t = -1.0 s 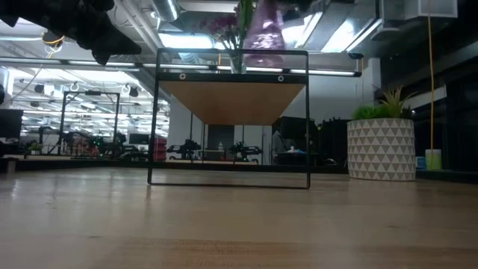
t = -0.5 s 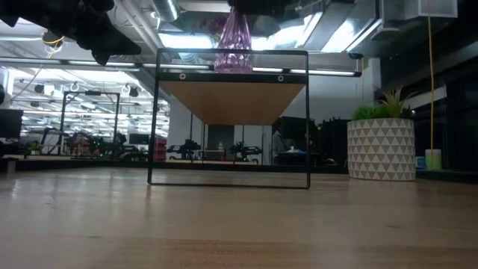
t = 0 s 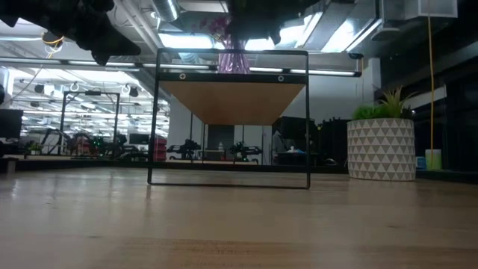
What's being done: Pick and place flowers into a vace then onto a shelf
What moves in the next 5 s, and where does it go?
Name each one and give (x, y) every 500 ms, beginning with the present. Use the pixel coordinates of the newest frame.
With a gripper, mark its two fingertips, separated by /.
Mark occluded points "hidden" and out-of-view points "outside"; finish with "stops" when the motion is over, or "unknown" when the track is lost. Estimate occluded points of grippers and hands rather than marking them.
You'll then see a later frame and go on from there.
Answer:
robot's left gripper: (140, 52)/(140, 52) (139, 54)/(139, 54) (139, 54)/(139, 53) (139, 54)/(139, 53) (139, 54)/(139, 53) (139, 54)/(139, 53) (139, 54)/(139, 53) (144, 43)/(144, 43) (123, 31)/(123, 31) (133, 58)/(133, 58) (134, 65)/(134, 65)
robot's right gripper: (223, 28)/(226, 33) (225, 32)/(228, 37) (226, 34)/(232, 44) (229, 26)/(235, 36) (239, 29)/(245, 38) (260, 22)/(266, 32) (283, 11)/(288, 20) (304, 32)/(305, 35) (324, 10)/(324, 10) (332, 16)/(332, 16) (366, 33)/(366, 33)

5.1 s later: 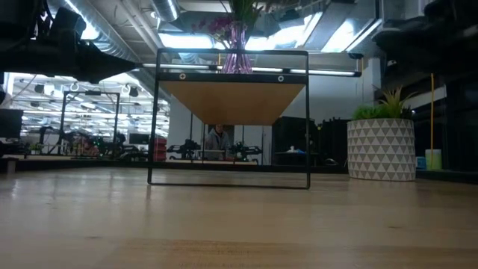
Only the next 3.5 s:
robot's right gripper: (375, 33)/(375, 33) (380, 45)/(380, 46) (381, 44)/(379, 46) (384, 38)/(382, 39) (388, 58)/(385, 59) stops

